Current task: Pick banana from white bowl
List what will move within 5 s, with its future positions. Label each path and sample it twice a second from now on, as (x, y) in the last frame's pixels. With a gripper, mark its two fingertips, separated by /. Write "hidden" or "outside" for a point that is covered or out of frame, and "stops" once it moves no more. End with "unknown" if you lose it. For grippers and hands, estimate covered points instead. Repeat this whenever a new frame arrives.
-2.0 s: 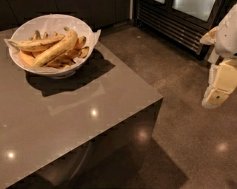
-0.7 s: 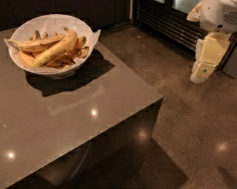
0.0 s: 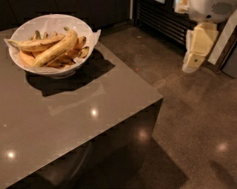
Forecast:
robot gripper: (177, 10)/(187, 71) (162, 3)/(176, 59) (153, 0)/(167, 52) (146, 0)/(162, 45) (134, 0)/(151, 36) (127, 0)/(146, 34) (118, 0)/(138, 31) (108, 0)/(128, 31) (98, 0)/(118, 31) (88, 0)/(108, 31) (79, 0)/(99, 33)

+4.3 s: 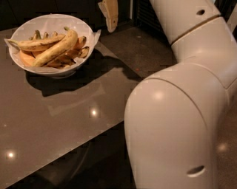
robot gripper: (91, 0)/(111, 31) (82, 0)/(102, 32) (73, 0)/(93, 34) (63, 3)/(83, 34) (58, 11)/(76, 35) (56, 17)/(73, 38) (56, 23)/(73, 42) (57, 29)/(73, 46) (58, 34)/(74, 49) (60, 37)/(75, 51) (62, 41)/(76, 53)

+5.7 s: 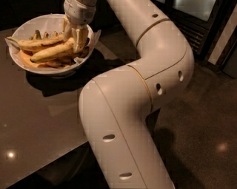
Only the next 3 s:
large yellow banana: (56, 51) (56, 48) (53, 40) (50, 40) (44, 42) (45, 42) (46, 42)
robot gripper: (66, 40)/(77, 52) (67, 36)/(77, 49) (67, 28)/(76, 41) (64, 28)/(74, 41) (61, 31)/(71, 44) (63, 31)/(73, 45) (68, 32)/(77, 48)

